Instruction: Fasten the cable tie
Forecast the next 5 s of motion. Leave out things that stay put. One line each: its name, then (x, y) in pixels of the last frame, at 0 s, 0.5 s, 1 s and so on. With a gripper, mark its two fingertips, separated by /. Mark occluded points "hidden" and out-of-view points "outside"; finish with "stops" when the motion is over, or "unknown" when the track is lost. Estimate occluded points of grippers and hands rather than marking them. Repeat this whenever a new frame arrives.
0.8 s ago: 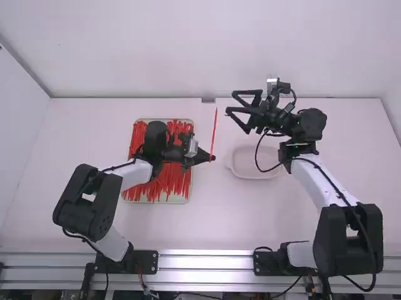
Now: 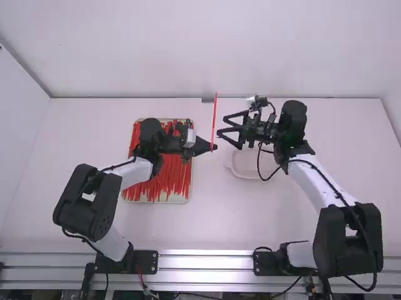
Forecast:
red cable tie: (214, 123) (216, 116) (217, 112) (223, 115) (242, 114) (255, 123) (258, 134) (258, 151) (256, 154) stops
robot's left gripper: (217, 147)/(217, 147) (220, 142)/(220, 142) (222, 143)/(222, 143) (220, 124)/(220, 153) (217, 128)/(219, 153) (205, 129)/(212, 149) (195, 135)/(207, 150) (191, 136)/(203, 151) (186, 139)/(200, 151) (177, 137)/(194, 151) (152, 131)/(170, 138)
robot's right gripper: (217, 131)/(224, 118) (209, 133)/(215, 121) (212, 127)/(212, 127) (218, 128)/(218, 128) (239, 127)/(239, 127) (253, 135)/(253, 135) (255, 145)/(255, 145) (253, 152)/(262, 153) (248, 150)/(270, 152) (249, 150)/(272, 149) (266, 149)/(287, 148)

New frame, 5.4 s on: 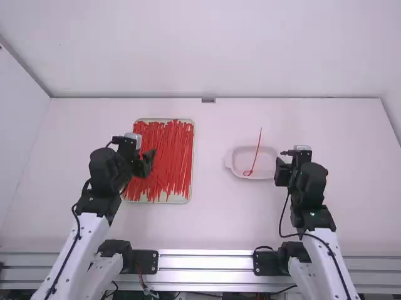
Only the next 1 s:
robot's left gripper: (142, 148)/(155, 151) (134, 172)/(139, 173) (135, 178)/(135, 178)
robot's right gripper: (279, 159)/(294, 159) (280, 182)/(285, 182) (287, 175)/(287, 175)

